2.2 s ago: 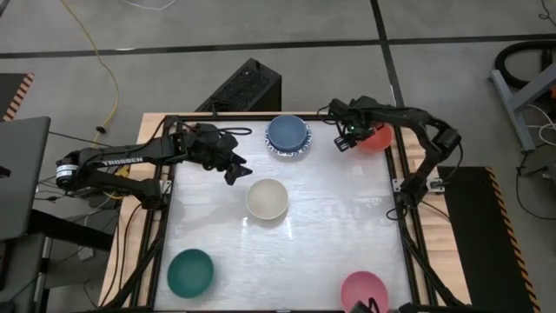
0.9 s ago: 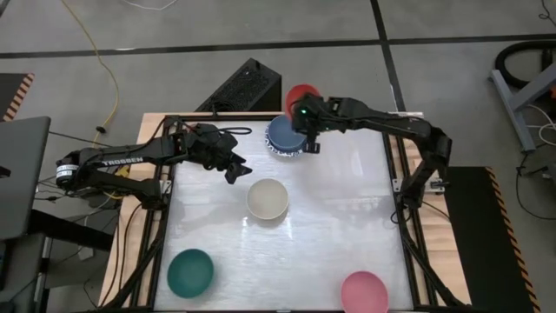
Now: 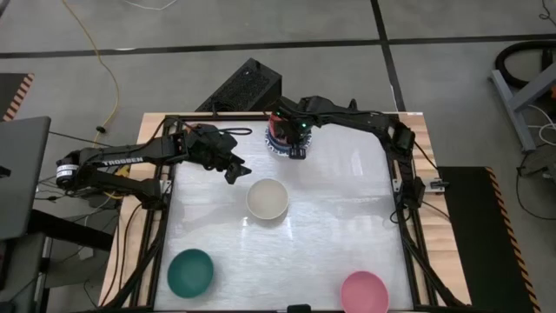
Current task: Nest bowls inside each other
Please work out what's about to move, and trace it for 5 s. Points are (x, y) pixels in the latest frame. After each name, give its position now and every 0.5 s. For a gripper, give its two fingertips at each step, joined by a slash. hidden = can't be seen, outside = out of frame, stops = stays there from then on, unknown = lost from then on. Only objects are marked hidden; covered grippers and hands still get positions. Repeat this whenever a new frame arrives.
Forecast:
orange bowl: (198, 141) (198, 141) (198, 141) (198, 141) (198, 141) (198, 142) (198, 142) (206, 142) (215, 142) (242, 138) (238, 118)
robot's left gripper: (245, 162)/(251, 171) (245, 162)/(251, 171) (245, 162)/(251, 170) (245, 161)/(251, 169) (215, 155)/(226, 164) (209, 147)/(219, 156) (210, 154)/(217, 162) (215, 160)/(215, 160) (227, 159)/(227, 159) (241, 161)/(241, 161) (240, 139)/(240, 139)
robot's right gripper: (288, 143)/(288, 142) (287, 143)/(287, 143) (288, 146)/(288, 144) (288, 140)/(289, 133) (298, 128)/(300, 120) (303, 135)/(305, 126) (309, 144)/(312, 135) (310, 149)/(314, 140) (330, 136)/(337, 129) (326, 128)/(334, 124) (304, 114)/(311, 109)

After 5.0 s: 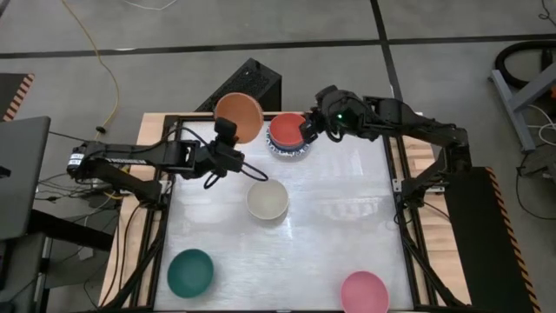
orange bowl: (238, 118) (256, 119) (264, 118) (265, 115) (267, 114) (273, 118) (280, 114) (287, 116) (289, 124) (289, 128) (289, 129)
robot's left gripper: (240, 139)/(240, 139) (254, 134)/(254, 134) (258, 130)/(258, 130) (260, 129)/(260, 129) (262, 128)/(262, 128) (270, 135)/(269, 137) (266, 131)/(268, 143) (239, 116)/(247, 130) (234, 116)/(241, 128) stops
robot's right gripper: (304, 114)/(311, 109) (289, 108)/(295, 101) (284, 114)/(290, 107) (283, 112)/(290, 104) (281, 110)/(287, 103) (290, 109)/(291, 108) (297, 103)/(297, 103) (296, 108)/(297, 108) (300, 119)/(300, 119) (304, 123)/(305, 123) (305, 126)/(306, 126)

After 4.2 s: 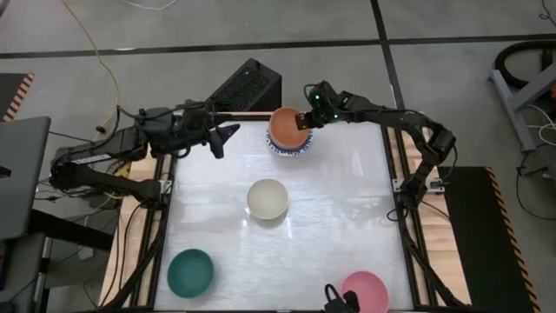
robot's left gripper: (232, 115)/(239, 124) (231, 119)/(238, 126) (231, 120)/(238, 127) (231, 120)/(238, 128) (225, 118)/(231, 126) (229, 129)/(232, 140) stops
robot's right gripper: (301, 123)/(302, 122) (305, 125)/(306, 125) (305, 126)/(306, 126) (302, 126)/(308, 124) (297, 104)/(305, 101) (318, 143)/(322, 136) (348, 213)/(351, 204) (362, 246)/(364, 236) (363, 270)/(364, 259) (361, 283)/(362, 272) (361, 278)/(361, 274)

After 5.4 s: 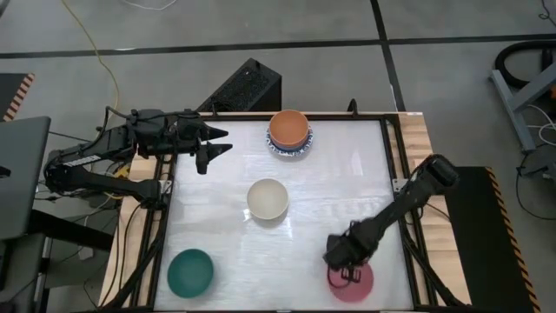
pink bowl: (350, 279) (324, 196) (313, 140) (297, 115) (291, 118) (295, 111) (293, 118) (292, 123) stops
robot's right gripper: (354, 260)/(354, 259) (337, 191)/(337, 191) (325, 134)/(326, 134) (309, 113)/(309, 113) (301, 118)/(301, 118) (304, 113)/(304, 113) (302, 118)/(302, 118) (303, 122)/(303, 122) (304, 122)/(304, 122) stops

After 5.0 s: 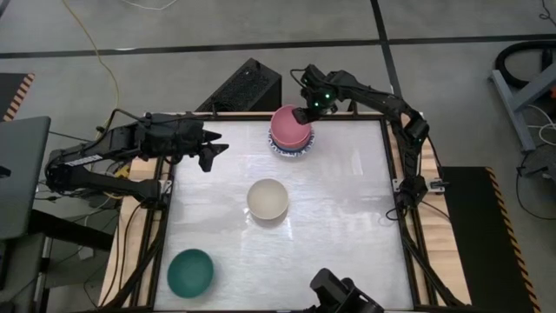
cream bowl: (268, 199) (268, 199) (268, 199) (268, 199) (268, 199) (268, 199) (268, 199) (269, 198) (274, 202) (279, 198) (284, 172)
robot's right gripper: (300, 123)/(308, 121) (300, 126)/(310, 122) (300, 126)/(310, 121) (294, 113)/(303, 105) (261, 160)/(262, 145) (263, 176)/(265, 162) (270, 185)/(272, 171) (279, 192)/(280, 180) (281, 187)/(282, 187) (280, 182)/(281, 182) (285, 141)/(285, 141)

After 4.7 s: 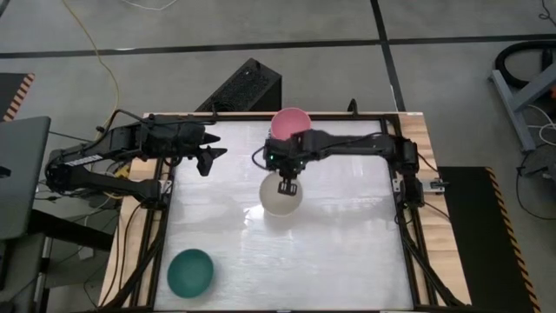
cream bowl: (281, 194) (287, 157) (293, 120) (292, 116) (291, 121) stops
robot's left gripper: (221, 139)/(227, 149) (221, 139)/(227, 149) (220, 137)/(227, 148) (220, 137)/(227, 148) (220, 137)/(227, 148) (220, 137)/(227, 148) (220, 137)/(227, 148) (221, 140)/(227, 151) (216, 172)/(216, 185) (202, 213)/(199, 227) (187, 232)/(185, 245)
robot's right gripper: (283, 175)/(283, 175) (294, 116)/(294, 116) (309, 113)/(309, 113) (306, 111)/(306, 111) (305, 114)/(306, 114) (308, 114)/(308, 114) (304, 117)/(307, 115) (300, 115)/(307, 110) (298, 109)/(307, 103) stops

